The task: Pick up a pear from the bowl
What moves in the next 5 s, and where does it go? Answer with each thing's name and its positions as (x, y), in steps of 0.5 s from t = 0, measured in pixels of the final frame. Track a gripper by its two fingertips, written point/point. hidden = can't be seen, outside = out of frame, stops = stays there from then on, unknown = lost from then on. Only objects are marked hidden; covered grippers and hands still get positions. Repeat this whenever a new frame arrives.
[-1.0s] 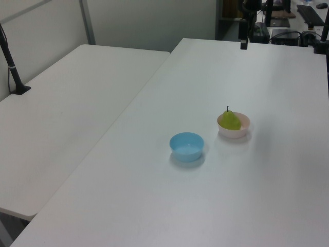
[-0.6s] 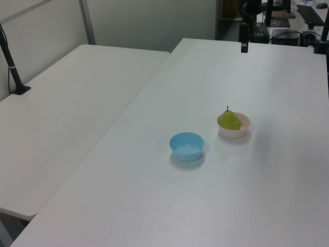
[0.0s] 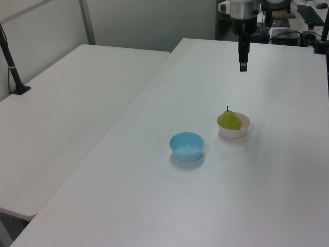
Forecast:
green pear: (230, 121) (230, 121) (230, 121) (230, 121) (230, 120) (234, 103) (240, 81) (243, 79) (246, 85) (250, 88) (250, 89)
gripper: (244, 59)/(243, 72) (237, 87)/(240, 100) (232, 104)/(236, 118) (230, 116)/(233, 128) (230, 119)/(232, 129) (233, 102)/(235, 111) (241, 76)/(240, 84) (246, 74)/(243, 81) (250, 82)/(247, 89) (248, 73)/(244, 84) (240, 57)/(234, 69)

